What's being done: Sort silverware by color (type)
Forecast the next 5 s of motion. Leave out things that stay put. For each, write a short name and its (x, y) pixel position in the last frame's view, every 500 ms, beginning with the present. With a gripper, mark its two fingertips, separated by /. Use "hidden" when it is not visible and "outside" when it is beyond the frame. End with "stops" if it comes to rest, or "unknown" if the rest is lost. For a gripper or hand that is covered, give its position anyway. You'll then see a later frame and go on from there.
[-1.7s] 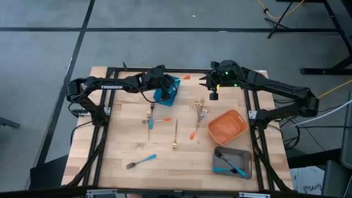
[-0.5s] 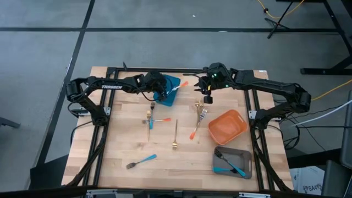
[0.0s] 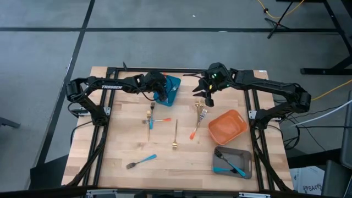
robot's left gripper: (166, 86)/(167, 88) (167, 86)/(168, 88) (170, 91)/(171, 93) (171, 94)/(172, 96) stops
robot's right gripper: (193, 95)/(193, 92) (192, 108)/(191, 104) (190, 118)/(189, 115) (197, 114)/(196, 111) (199, 114)/(197, 111) (200, 116)/(199, 113) (200, 116)/(199, 114) (200, 116)/(199, 114) (199, 115)/(199, 115) (200, 115)/(200, 115) (199, 110)/(199, 110)

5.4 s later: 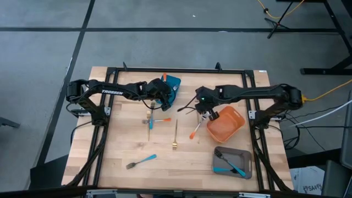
gold fork: (199, 108) (206, 113) (211, 119) (217, 124) (220, 125) (222, 126) stops
robot's right gripper: (199, 106)/(199, 106) (203, 110)/(203, 110) (210, 118)/(210, 118) (220, 124)/(220, 124) (221, 126)/(221, 126) (223, 125)/(223, 125) (224, 127)/(223, 123) (224, 127)/(223, 123) (221, 127)/(220, 123) (214, 125)/(212, 121) (203, 123)/(201, 118)

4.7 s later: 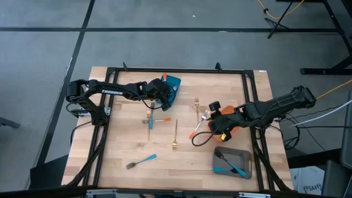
orange-handled fork: (200, 125) (200, 125) (200, 125) (200, 125) (200, 125) (200, 125) (200, 125) (199, 124) (199, 123) (196, 120) (192, 114)
robot's right gripper: (208, 124)/(207, 120) (198, 123)/(197, 119) (197, 123)/(195, 119) (201, 125)/(199, 122) (202, 126)/(200, 122) (201, 125)/(199, 121) (202, 126)/(199, 123) (202, 126)/(200, 124) (201, 125)/(201, 125) (199, 121)/(199, 121) (197, 114)/(197, 114)

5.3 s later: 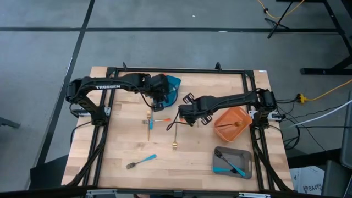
orange-handled fork: (190, 109) (186, 100) (179, 98) (180, 96) (175, 96) (171, 94) stops
robot's left gripper: (164, 96)/(164, 99) (168, 108)/(168, 110) (169, 106)/(169, 109) (164, 104)/(165, 107) (158, 102)/(159, 105) (163, 100)/(164, 101) (163, 99)/(164, 101) (164, 96)/(165, 98) (162, 97)/(163, 99) (162, 97)/(163, 99) (160, 100)/(161, 102)
robot's right gripper: (195, 108)/(195, 108) (188, 101)/(188, 101) (179, 99)/(179, 99) (180, 95)/(180, 95) (177, 94)/(177, 94) (170, 93)/(170, 93) (169, 92)/(169, 92) stops

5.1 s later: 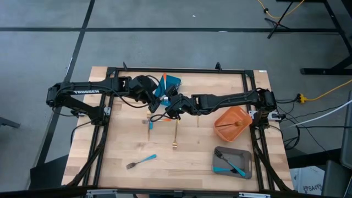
robot's left gripper: (160, 100)/(161, 102) (160, 100)/(161, 101) (161, 100)/(161, 100) (160, 99)/(160, 99) (153, 91)/(153, 91) (154, 92)/(154, 92) (157, 96)/(157, 97) (162, 94)/(162, 94) (161, 93)/(162, 93) (158, 94)/(160, 95) (159, 95)/(161, 96)
robot's right gripper: (167, 93)/(167, 93) (167, 93)/(167, 93) (167, 93)/(167, 93) (168, 93)/(167, 91) (176, 90)/(175, 89) (194, 87)/(194, 85) (199, 94)/(199, 92) (195, 103)/(195, 100) stops

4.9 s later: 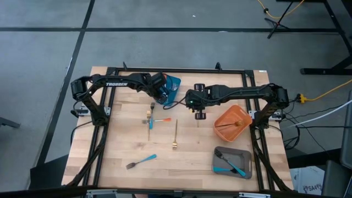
gold fork: (197, 113) (197, 113) (197, 113) (197, 113) (197, 113) (197, 113) (198, 113) (208, 112) (218, 116) (225, 122) (229, 123)
robot's right gripper: (194, 103)/(194, 101) (195, 106)/(195, 103) (197, 112)/(195, 110) (198, 110)/(196, 109) (198, 110)/(196, 110) (197, 110)/(197, 110) (195, 109)/(195, 109) (198, 109)/(198, 109) (216, 117)/(216, 117) (225, 124)/(225, 124) (231, 124)/(231, 124)

